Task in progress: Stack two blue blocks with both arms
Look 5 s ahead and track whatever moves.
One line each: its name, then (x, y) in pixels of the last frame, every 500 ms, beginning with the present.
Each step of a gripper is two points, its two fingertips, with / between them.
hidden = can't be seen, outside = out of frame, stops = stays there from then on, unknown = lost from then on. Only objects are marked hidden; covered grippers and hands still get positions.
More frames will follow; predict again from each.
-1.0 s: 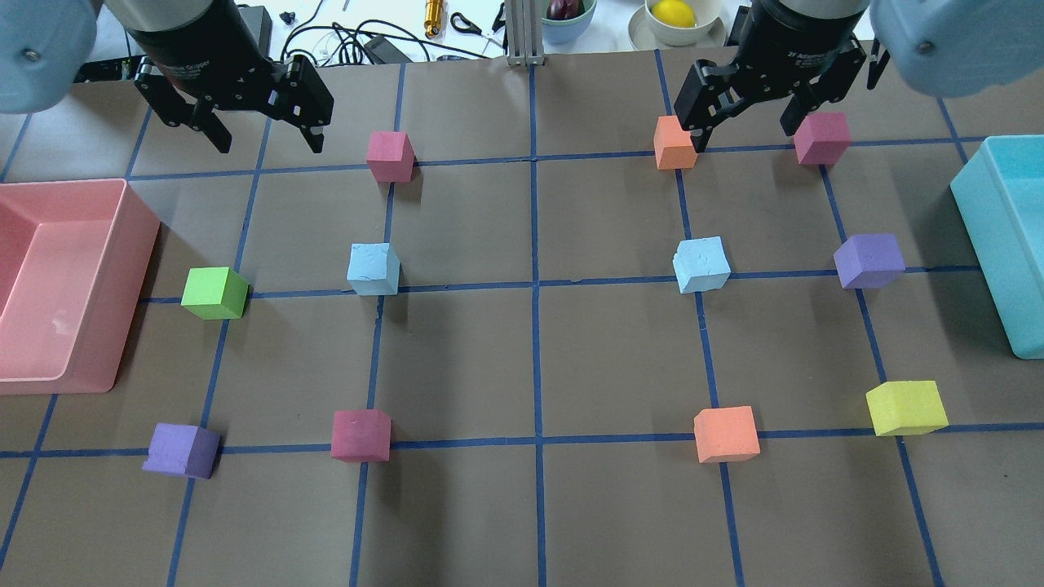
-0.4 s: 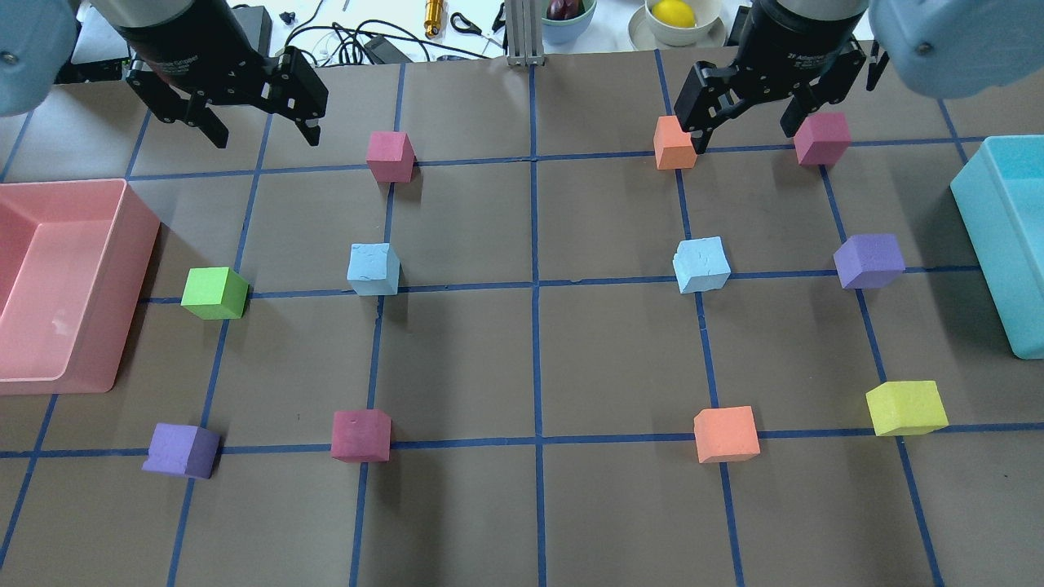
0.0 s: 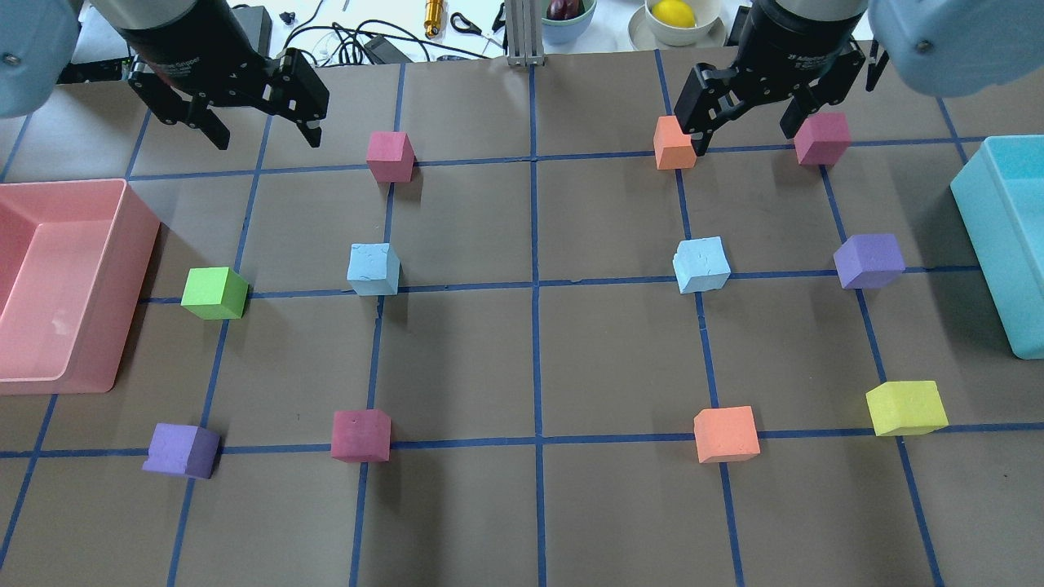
light blue block: (701, 264) (701, 264) (701, 264) (701, 264) (698, 265) (665, 280) (595, 315) (535, 344) stops
robot's left gripper: (231, 143)/(315, 140) (233, 149)/(317, 146) (234, 152)/(318, 149) (238, 158)/(322, 155) (242, 173)/(325, 169) (243, 169)/(325, 166) (243, 167)/(325, 164) (242, 166)/(324, 164) (254, 174)/(334, 171) (299, 204)/(366, 203) (329, 238)/(388, 237)
robot's right gripper: (700, 147)/(782, 131) (701, 148)/(783, 133) (681, 181)/(751, 168) (684, 233)/(742, 221) (684, 267)/(730, 257) (648, 270)/(681, 266) (541, 321)/(576, 321) (522, 342)/(556, 342) (521, 295)/(588, 295) (630, 173)/(713, 169) (690, 156)/(772, 142)

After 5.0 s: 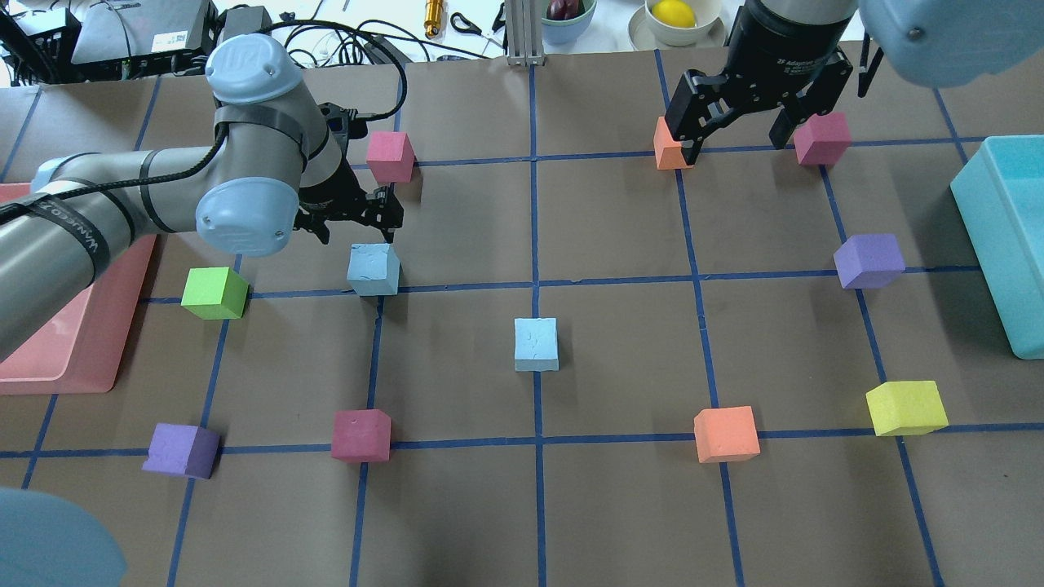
light blue block: (374, 269) (374, 269) (374, 269) (374, 266) (432, 267) (517, 302) (533, 314) (538, 322) stops
robot's left gripper: (329, 238)/(388, 237) (340, 256)/(396, 254) (349, 263)/(396, 262) (367, 256)/(399, 255) (456, 278)/(491, 276) (505, 301)/(541, 298) (513, 310)/(547, 306) (521, 318)/(555, 315) (506, 320)/(564, 315) (498, 285)/(565, 278) (396, 190)/(471, 185)
robot's right gripper: (690, 156)/(772, 142) (690, 135)/(775, 128) stops

